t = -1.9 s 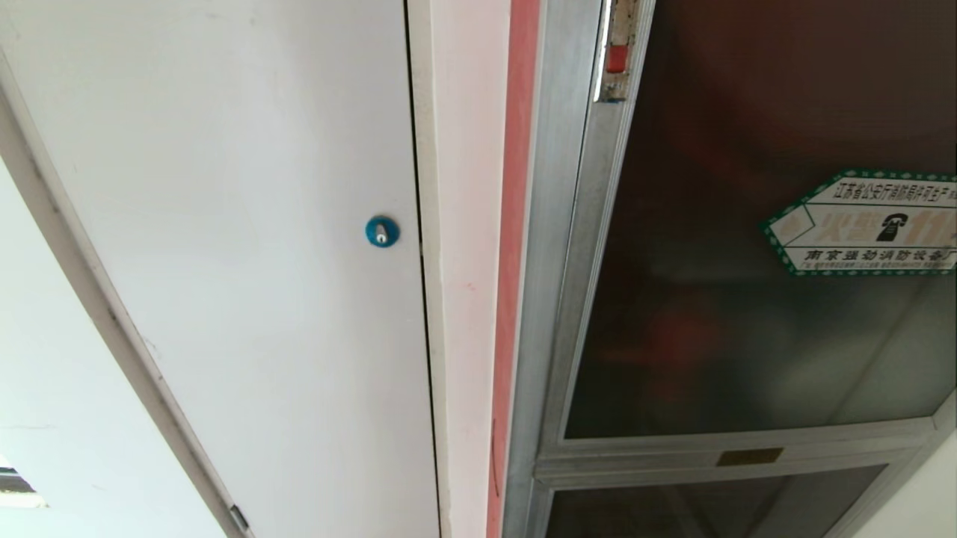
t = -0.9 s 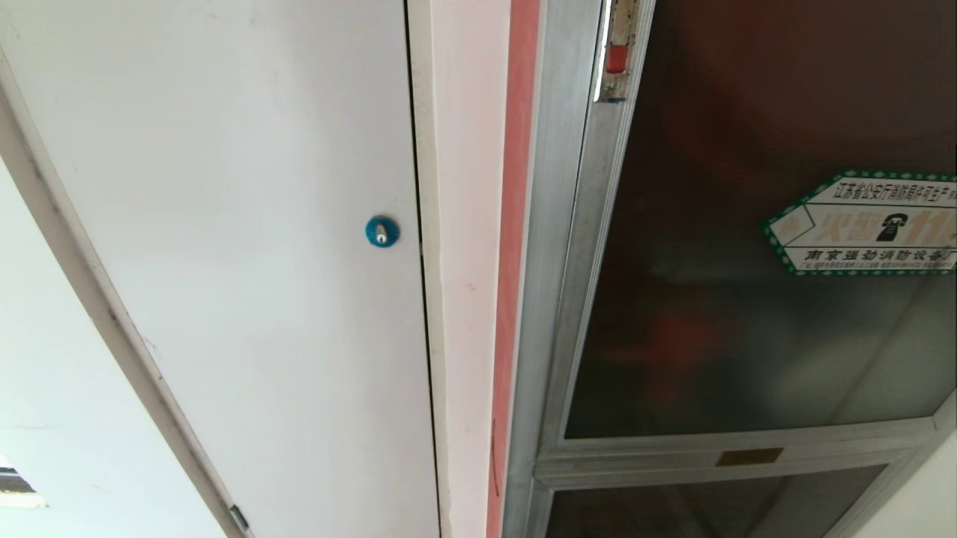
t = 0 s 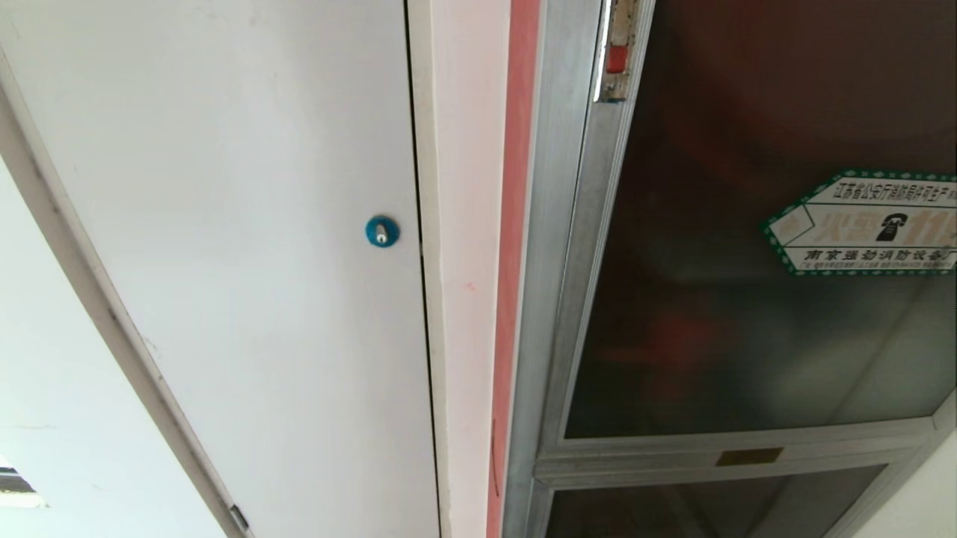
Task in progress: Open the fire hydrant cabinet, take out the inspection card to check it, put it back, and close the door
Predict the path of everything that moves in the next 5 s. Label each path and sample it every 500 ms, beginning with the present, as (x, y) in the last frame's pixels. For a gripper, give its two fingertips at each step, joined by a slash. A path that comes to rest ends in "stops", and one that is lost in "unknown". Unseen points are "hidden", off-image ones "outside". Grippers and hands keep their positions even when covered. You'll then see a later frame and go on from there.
robot's right gripper: outside outside (830, 130)/(830, 130) (675, 65)/(676, 66) (625, 44)/(626, 44) (613, 61)/(615, 62) (618, 59)/(619, 60) (614, 68)/(615, 69) (616, 81)/(618, 82) (634, 49)/(637, 49) (626, 54)/(628, 53)

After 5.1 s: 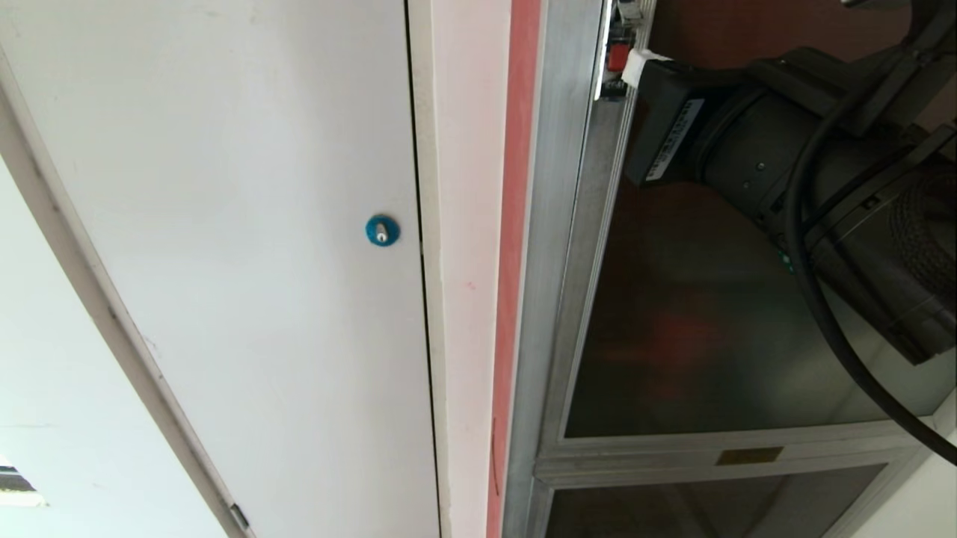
robot's right gripper: (621, 58)/(624, 58) (611, 37)/(657, 36) (575, 9)/(678, 12) (560, 17)/(679, 19) (585, 29)/(653, 29) (602, 40)/(620, 40) (602, 34)/(620, 34) (604, 21)/(617, 21) (615, 11)/(627, 11) (628, 3)/(641, 3) outside

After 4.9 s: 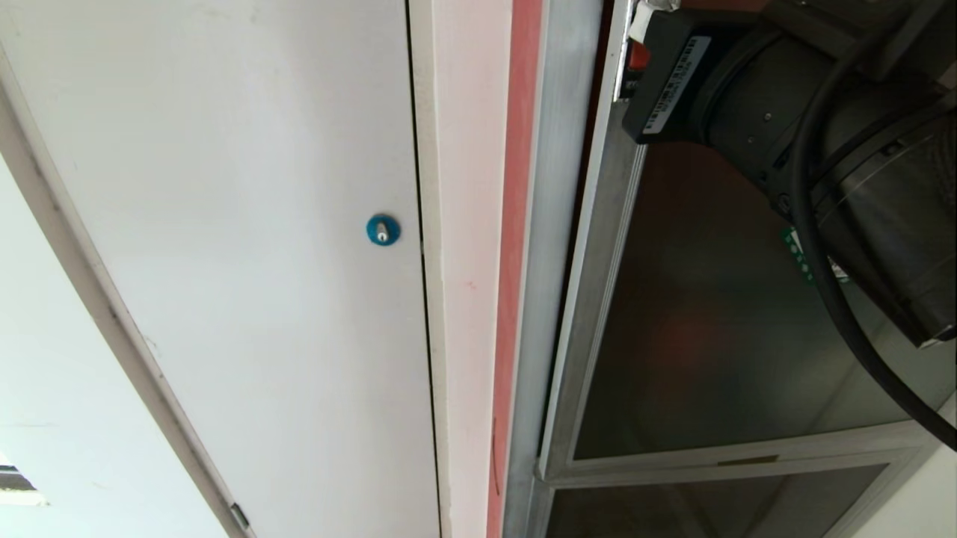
robot's right gripper: outside outside (655, 15)/(668, 15) (621, 19)/(702, 19) (598, 34)/(722, 31) (689, 70)/(791, 64) (894, 84)/(897, 84) outside stops

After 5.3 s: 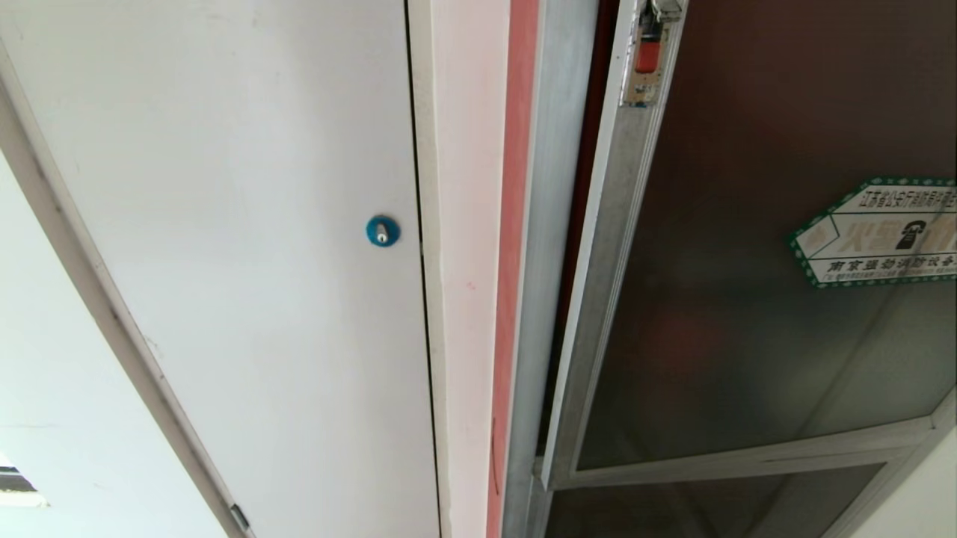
robot's left gripper: outside outside outside outside outside (260, 332)/(261, 334) (456, 276)/(458, 278) (510, 276)/(512, 278) (537, 272)/(539, 274) (549, 267)/(551, 269) (571, 273)/(573, 275)

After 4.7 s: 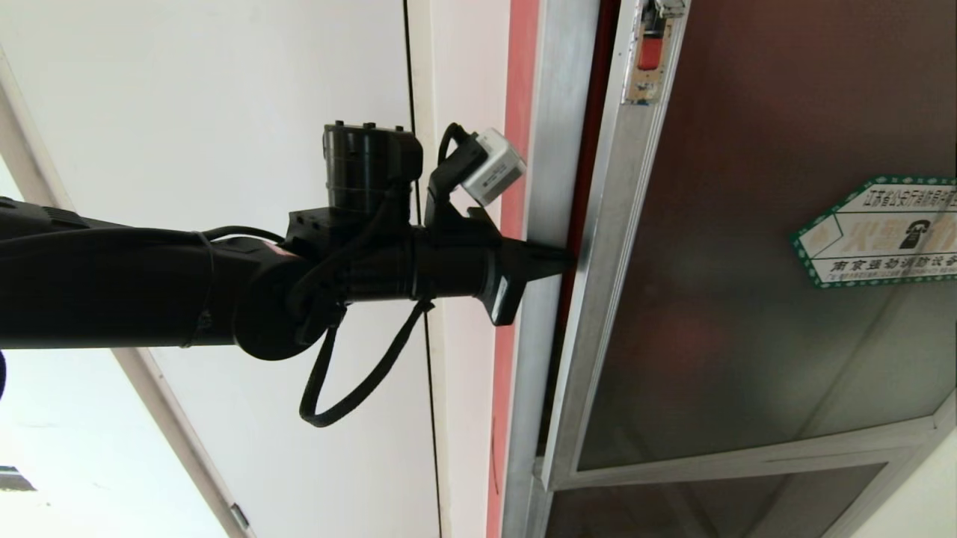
glass cabinet door with metal frame: (781, 239) (782, 241) (793, 252) (811, 268) (882, 414) (923, 481) (927, 485) (919, 477) stops
robot's left gripper: (559, 264)/(560, 266) (573, 278)/(575, 280) (603, 290)/(605, 292) (647, 327)/(649, 331) (745, 407)/(749, 413) (856, 512)/(861, 521) (882, 536)/outside (722, 444)/(726, 450) (544, 402)/(545, 406) (378, 392)/(380, 395) (251, 407)/(253, 410)

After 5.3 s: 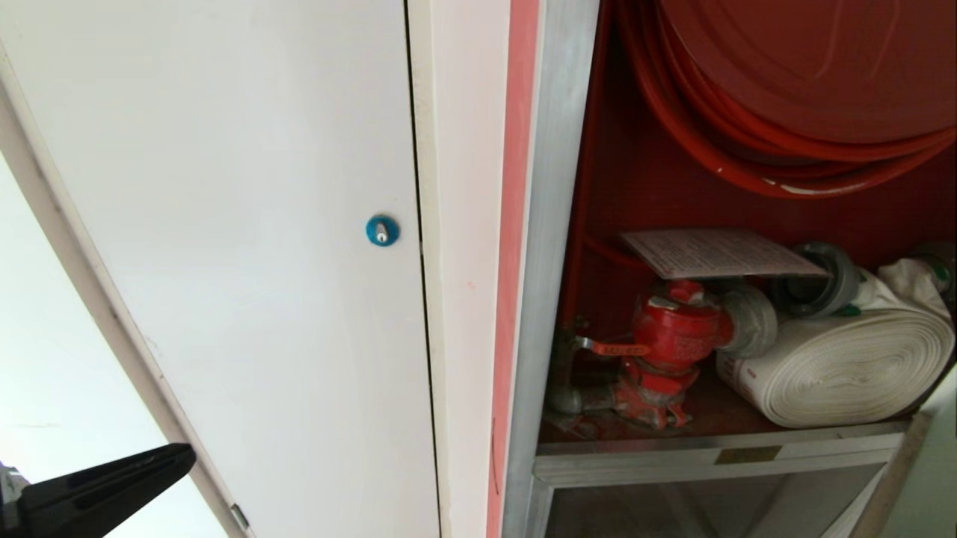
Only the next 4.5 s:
glass cabinet door with metal frame: (917, 475) (917, 475) (917, 475) (917, 475) (917, 475) (917, 475) (917, 475) (917, 475) (917, 475) (892, 444)
robot's left gripper: (180, 459)/(182, 462) (95, 522)/(97, 525) outside outside outside stops

